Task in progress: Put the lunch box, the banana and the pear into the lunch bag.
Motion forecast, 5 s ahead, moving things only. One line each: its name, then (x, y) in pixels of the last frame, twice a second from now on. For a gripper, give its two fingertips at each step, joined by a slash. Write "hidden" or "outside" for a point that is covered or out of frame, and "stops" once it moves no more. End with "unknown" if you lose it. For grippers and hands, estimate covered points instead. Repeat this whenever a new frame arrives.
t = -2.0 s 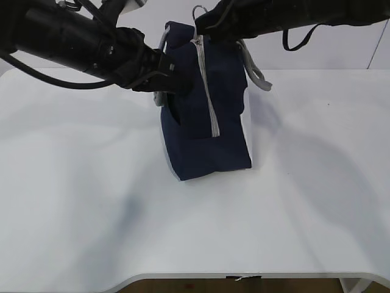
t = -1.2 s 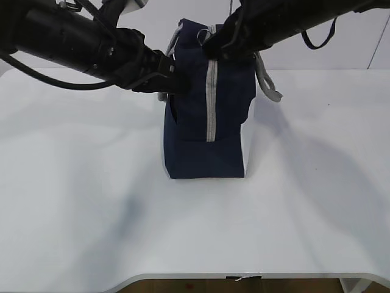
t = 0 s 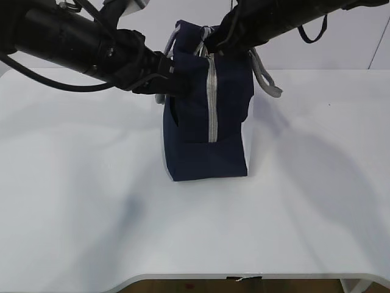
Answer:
robot's left gripper: (194, 90)/(194, 90) (177, 86)/(177, 86) (169, 84)/(170, 84) (169, 84)/(170, 84) (170, 85)/(170, 85) (170, 85)/(171, 85) (170, 86)/(171, 86) (170, 87)/(172, 87) (171, 87)/(172, 87) (170, 87)/(172, 87) (184, 89)/(186, 89)
robot's right gripper: (210, 46)/(210, 46) (211, 58)/(211, 57) (208, 48)/(208, 47) (204, 37)/(204, 36) (202, 37)/(202, 37) (209, 33)/(210, 32) (212, 31)/(213, 30) (212, 35)/(212, 34) (215, 43)/(216, 43) (213, 35)/(213, 34) (211, 41)/(211, 40)

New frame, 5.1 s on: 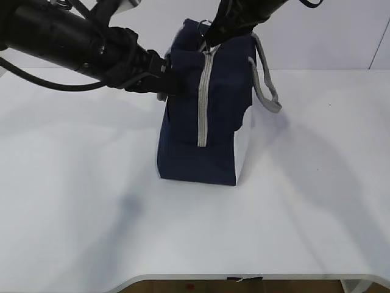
navy and white lunch bag: (208, 104) (208, 104) (206, 104) (204, 104) (203, 105) (200, 104) (197, 104) stops
robot's left gripper: (186, 90)/(188, 90) (185, 89)/(187, 89) (184, 94)/(186, 94) (184, 95)/(186, 95) (184, 99)/(185, 100) (165, 88)/(166, 89) (156, 89)/(159, 89) (150, 82)/(164, 85) (155, 69)/(174, 68) (158, 61)/(174, 59) (162, 60)/(169, 59)
robot's right gripper: (211, 40)/(211, 40) (215, 41)/(215, 41) (211, 37)/(212, 37) (209, 34)/(210, 34) (209, 33)/(209, 33) (216, 39)/(216, 39) (214, 38)/(214, 38) (210, 32)/(211, 32) (208, 37)/(208, 36) (206, 39)/(206, 39) (204, 36)/(204, 35)

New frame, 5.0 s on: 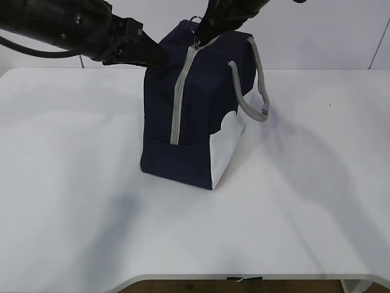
navy and white lunch bag: (196, 104) (195, 104) (194, 105) (193, 106) (191, 106) (189, 107) (187, 110) (186, 114) (187, 116) (186, 119) (185, 120)
robot's left gripper: (162, 60)/(169, 59) (165, 61)/(165, 61) (165, 66)/(165, 66) (164, 71)/(164, 71) (164, 75)/(164, 75) (163, 84)/(163, 84) (164, 90)/(164, 90) (160, 98)/(160, 98) (156, 100)/(156, 100) (153, 99)/(153, 99) (152, 98)/(152, 98)
robot's right gripper: (204, 35)/(204, 35) (204, 34)/(204, 34) (203, 32)/(203, 32) (207, 31)/(207, 31) (203, 33)/(204, 33) (206, 18)/(206, 17) (206, 15)/(206, 15) (207, 29)/(208, 28) (218, 32)/(218, 32) (221, 36)/(221, 36) (223, 50)/(223, 50)

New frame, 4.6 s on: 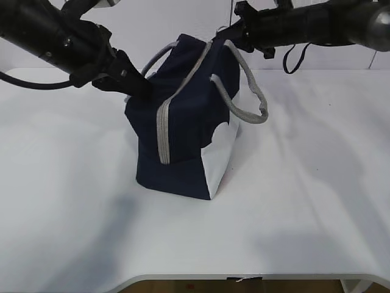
robot's left gripper: (153, 98)/(153, 98) (152, 98)/(152, 98) (151, 99)/(151, 99) (151, 98)/(151, 98) (151, 99)/(151, 99) (151, 100)/(151, 100) (153, 96)/(154, 96) (148, 65)/(163, 68) (109, 29)/(129, 30) (19, 33)/(45, 38) outside/(18, 36)
robot's right gripper: (223, 39)/(224, 39) (223, 52)/(223, 53) (223, 63)/(223, 63) (224, 77)/(224, 77) (220, 62)/(221, 65) (219, 45)/(229, 64) (240, 29)/(257, 40) (277, 11)/(301, 16) outside outside (330, 2)/outside

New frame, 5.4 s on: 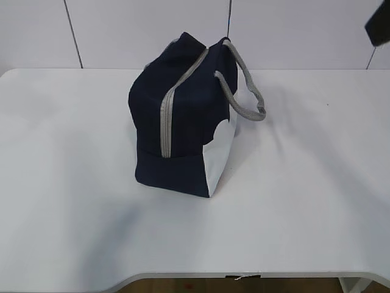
robot's right gripper: (371, 35)/outside outside outside stops

